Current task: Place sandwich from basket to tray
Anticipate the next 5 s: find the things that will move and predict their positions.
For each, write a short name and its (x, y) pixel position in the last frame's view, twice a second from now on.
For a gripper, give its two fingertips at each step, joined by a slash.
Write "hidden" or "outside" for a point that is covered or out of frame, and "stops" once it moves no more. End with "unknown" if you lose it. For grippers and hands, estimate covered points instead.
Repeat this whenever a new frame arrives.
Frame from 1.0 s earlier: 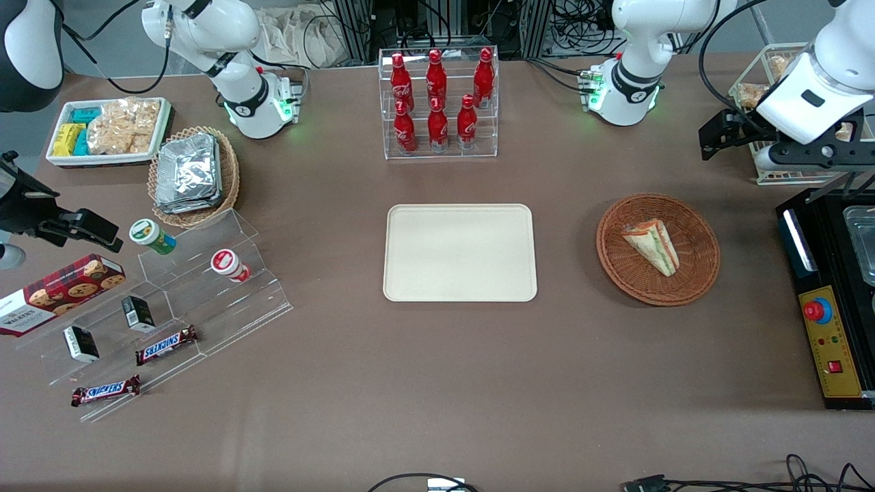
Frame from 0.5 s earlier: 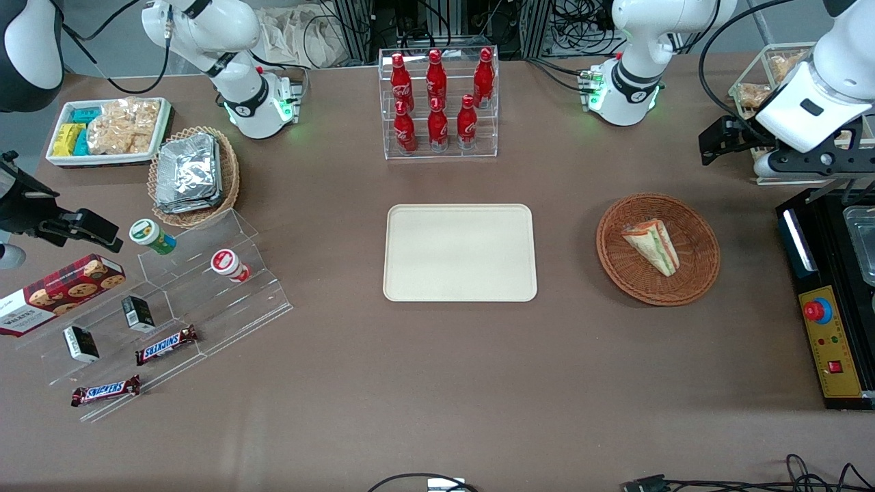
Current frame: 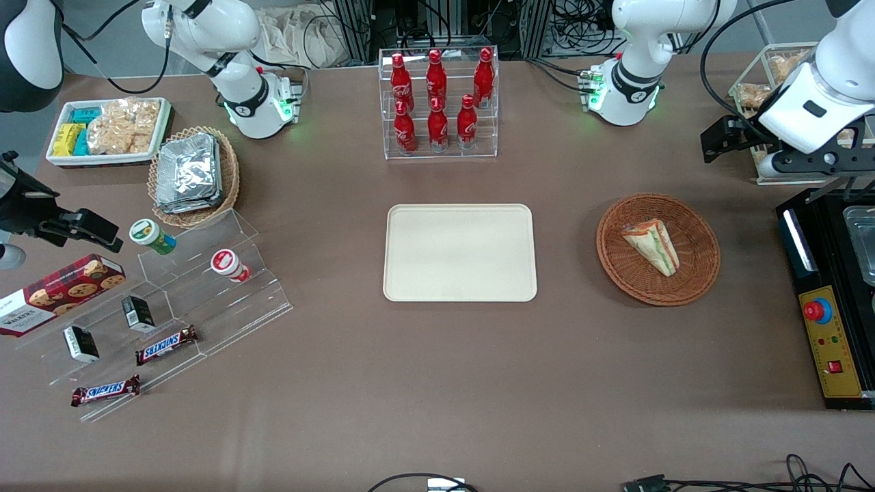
wrapped triangular sandwich: (654, 245) (654, 245) (654, 245) (654, 245) (654, 245) (652, 245) (664, 236) (680, 215) (695, 192) (597, 200) hidden
gripper: (707, 158)/(766, 156) (746, 147)/(801, 131) (714, 180)/(762, 165) (668, 223)/(707, 211) (641, 250)/(674, 237) (639, 249)/(657, 242) (652, 243)/(664, 238) (697, 199)/(707, 197) (702, 177)/(714, 176) (591, 180)/(601, 183) (543, 219)/(552, 222)

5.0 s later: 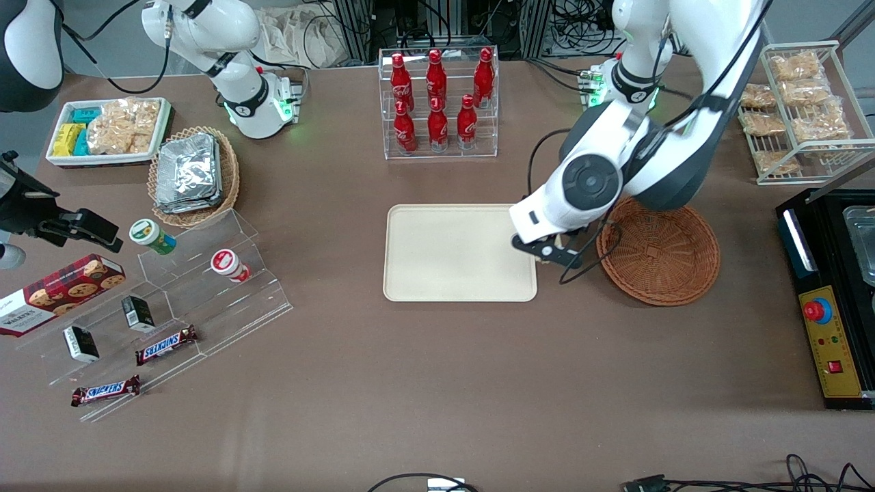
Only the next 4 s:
gripper: (542, 220)/(551, 223) (504, 236)/(511, 238) (502, 246)/(509, 249) (498, 246)/(519, 252) (504, 248)/(541, 255) (559, 236)/(606, 241) (664, 194)/(720, 194) (740, 154)/(799, 153) (730, 164)/(790, 163)

